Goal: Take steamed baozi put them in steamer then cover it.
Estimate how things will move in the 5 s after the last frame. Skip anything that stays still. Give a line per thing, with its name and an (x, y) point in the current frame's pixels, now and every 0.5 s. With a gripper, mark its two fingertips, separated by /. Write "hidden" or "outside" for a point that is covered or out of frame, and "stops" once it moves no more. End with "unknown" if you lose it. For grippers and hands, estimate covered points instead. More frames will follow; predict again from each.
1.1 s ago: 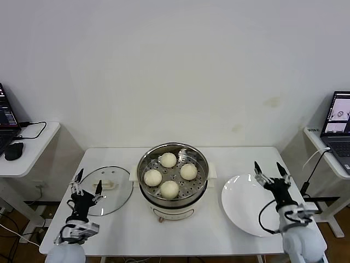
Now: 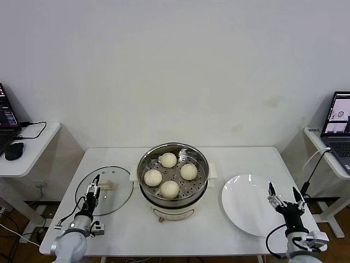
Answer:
glass lid with cream handle: (104, 190) (104, 190) (104, 190) (104, 189) (104, 189) (104, 189) (97, 188) (83, 183) (97, 175) (118, 167) (140, 158)
robot's left gripper: (99, 173)/(100, 186) (97, 170)/(98, 183) (98, 168)/(101, 181) (96, 166)/(100, 179) (97, 170)/(99, 178) (99, 175)/(99, 176) (95, 171)/(95, 172) (80, 166)/(81, 167) (64, 153)/(64, 154) (85, 142)/(86, 143) (126, 138)/(127, 139)
robot's right gripper: (293, 187)/(271, 182) (293, 189)/(271, 184) (293, 191)/(271, 186) (292, 192)/(271, 187) (292, 194)/(270, 189) (291, 194)/(270, 189) (289, 190)/(268, 185) (287, 187)/(265, 182) (285, 186)/(263, 181) (285, 187)/(262, 182) (288, 191)/(265, 186)

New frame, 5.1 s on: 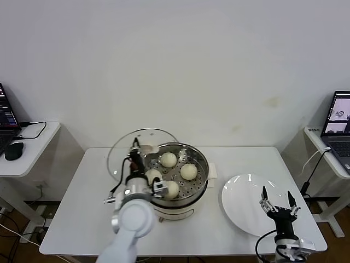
glass lid with cream handle: (144, 157) (170, 162) (176, 164) (175, 167) (174, 168) (173, 170) stops
robot's left gripper: (135, 137)/(135, 138) (167, 140)/(167, 141) (170, 142)/(171, 143) (171, 148)/(171, 149) (169, 148)/(169, 150) (170, 150)/(170, 151) (170, 151)/(171, 152) (169, 147)/(170, 156) (167, 148)/(171, 164) (158, 147)/(164, 165) (117, 144)/(134, 159)
robot's right gripper: (288, 191)/(265, 186) (289, 192)/(266, 186) (287, 193)/(264, 186) (286, 193)/(263, 187) (286, 193)/(263, 187) (288, 194)/(265, 188) (288, 195)/(265, 188) (288, 194)/(265, 188) (289, 194)/(266, 188) (285, 195)/(262, 190) (268, 193)/(245, 191)

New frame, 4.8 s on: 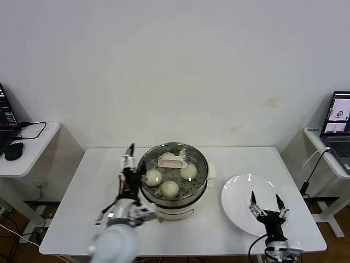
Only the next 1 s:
robot's left gripper: (135, 143)/(147, 160) (91, 159)/(115, 170) (82, 193)/(107, 198)
robot's right gripper: (277, 195)/(254, 191) (260, 196)/(238, 196) (254, 205)/(232, 206)

